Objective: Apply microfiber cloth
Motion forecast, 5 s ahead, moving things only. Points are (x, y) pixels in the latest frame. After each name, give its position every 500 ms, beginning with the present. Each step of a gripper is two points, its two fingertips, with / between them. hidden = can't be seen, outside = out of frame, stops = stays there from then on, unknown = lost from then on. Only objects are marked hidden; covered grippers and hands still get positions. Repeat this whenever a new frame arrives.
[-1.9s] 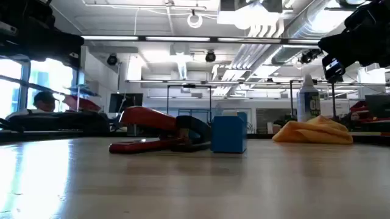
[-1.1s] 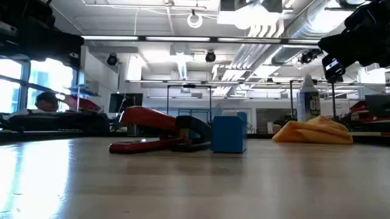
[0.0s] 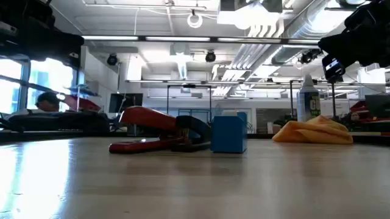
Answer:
aerosol spray can: (309, 109) (309, 109) (309, 109) (309, 109) (309, 109) (309, 109) (309, 109) (309, 109) (309, 109) (309, 109) (303, 103)
left gripper: (83, 40)/(83, 42) (83, 40)/(83, 42) (85, 42)/(85, 44) (89, 38)/(89, 40) (93, 25)/(93, 27) (97, 12)/(97, 15) (106, 20)/(106, 23) (103, 5)/(104, 13) (103, 3)/(103, 8) (102, 1)/(101, 2) (107, 0)/(106, 1)
right gripper: (319, 45)/(319, 43) (319, 45)/(319, 43) (313, 43)/(313, 40) (306, 41)/(306, 38) (302, 40)/(303, 38) (297, 40)/(299, 39) (294, 41)/(307, 41) (294, 61)/(303, 61) (298, 69)/(308, 69) (301, 77)/(312, 77) (298, 72)/(307, 72)

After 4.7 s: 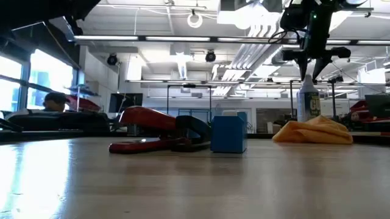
aerosol spray can: (309, 109) (299, 99) (289, 88) (278, 77) (283, 74) (288, 72) (295, 74) (304, 82) (299, 84) (296, 84) (295, 84)
left gripper: (102, 0)/(101, 0) (110, 0)/(109, 2) (119, 1)/(118, 3) (127, 1)/(127, 5) (128, 2)/(128, 6) (130, 3)/(130, 6) (134, 3)/(134, 8) (141, 4)/(141, 10) (141, 3)/(141, 9) (141, 2)/(141, 8) outside
right gripper: (303, 80)/(314, 80) (294, 67)/(303, 66) (286, 53)/(292, 53) (277, 40)/(282, 39) (281, 29)/(290, 27) (285, 18)/(298, 16) (286, 12)/(305, 8) (284, 13)/(310, 6) (286, 12)/(307, 7) (290, 21)/(307, 21) outside

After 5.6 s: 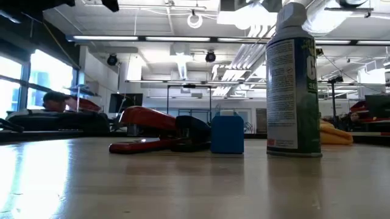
left gripper: outside outside outside outside outside outside outside (103, 82)/(104, 74) (150, 108)/(148, 110) (181, 127)/(180, 128) (199, 144)/(198, 144)
right gripper: outside outside outside outside outside outside outside outside (346, 127)/(389, 135) (354, 125)/(389, 139) (358, 128)/(389, 147)

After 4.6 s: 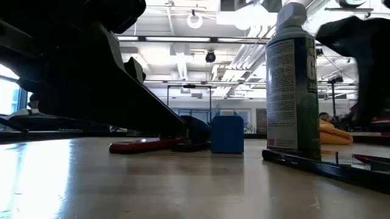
black smartphone: (340, 165) (334, 170) (328, 173) (315, 174) (289, 167) (296, 163) (312, 174) (314, 178) (297, 161) (277, 139) (278, 133)
left gripper: (186, 128)/(185, 130) (203, 148)/(201, 147) (219, 164)/(217, 162) (229, 166)/(226, 164) (228, 166)/(225, 164) (228, 167)/(225, 166) (229, 170)/(227, 167) (229, 170)/(227, 168) (227, 171)/(225, 168) (224, 171)/(223, 168) (224, 172)/(224, 168)
right gripper: (357, 124)/(389, 140) (359, 130)/(389, 149) (351, 135)/(389, 158) (310, 135)/(381, 165) (290, 107)/(356, 152) (293, 91)/(359, 132) (320, 106)/(381, 144) (302, 127)/(358, 160) (280, 116)/(330, 151) (260, 96)/(305, 137) (254, 110)/(289, 140)

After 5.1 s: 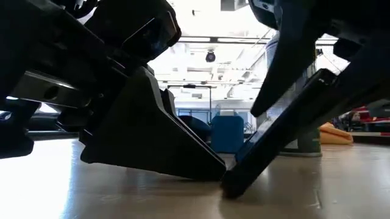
black smartphone: (279, 133) (222, 52) (222, 3) hidden hidden hidden hidden hidden hidden hidden (156, 18)
left gripper: (224, 172)/(224, 168) (191, 107)/(192, 103) outside outside outside outside outside outside outside outside (155, 3)/(151, 3)
right gripper: (254, 115)/(286, 141) (230, 49)/(239, 58) outside outside outside outside outside outside outside outside outside

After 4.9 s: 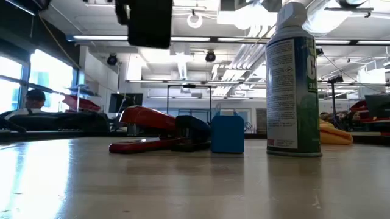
black smartphone: (151, 15) (176, 32) (202, 49) (225, 61) (236, 61) (240, 61) (238, 58) (226, 56) (224, 56) (224, 54) (233, 60)
left gripper: (150, 0)/(145, 0) (177, 15)/(173, 16) (204, 29)/(201, 32) (228, 39)/(225, 42) (238, 39)/(236, 43) (243, 39)/(240, 43) (243, 37)/(239, 41) (235, 34)/(230, 40) (229, 34)/(222, 41) (229, 33)/(221, 40) (239, 38)/(235, 42)
right gripper: outside outside outside (276, 20)/(295, 16) (275, 10)/(292, 6) (275, 11)/(290, 7) (273, 16)/(288, 10) (271, 18)/(288, 12) stops

